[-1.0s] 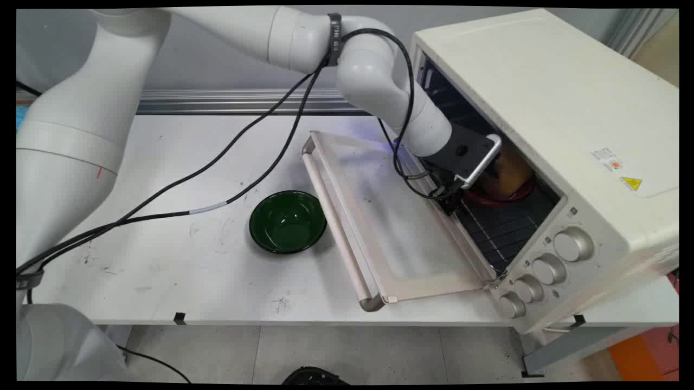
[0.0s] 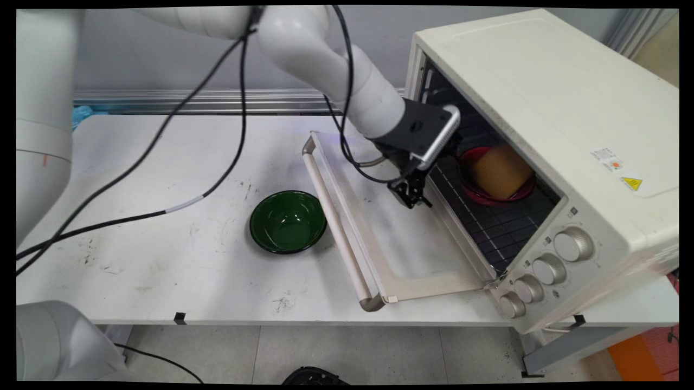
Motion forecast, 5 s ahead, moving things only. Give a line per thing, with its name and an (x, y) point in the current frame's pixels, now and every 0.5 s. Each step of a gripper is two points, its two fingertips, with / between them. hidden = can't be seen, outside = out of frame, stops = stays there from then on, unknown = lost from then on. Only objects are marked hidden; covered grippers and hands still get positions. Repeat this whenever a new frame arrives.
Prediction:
black two-finger gripper: (430, 206)/(455, 156) (405, 186)/(424, 137) (368, 171)/(378, 120) (316, 167)/(320, 117) (275, 175)/(275, 127) (266, 199)/(262, 155) (283, 221)/(274, 180) (303, 232)/(295, 193) (317, 234)/(311, 202) (325, 227)/(320, 209) (331, 221)/(327, 210)

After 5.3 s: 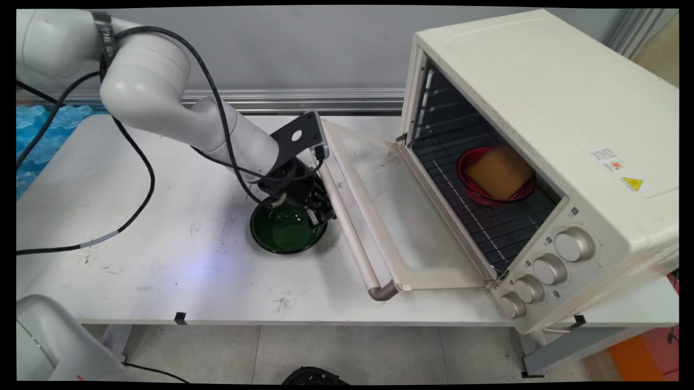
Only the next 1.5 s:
oven door with glass window: (394, 206) (402, 198) (411, 190) (420, 183)
black two-finger gripper: (334, 218)/(330, 210) (347, 204)/(343, 197) (364, 190)/(360, 183) (381, 180)/(376, 173)

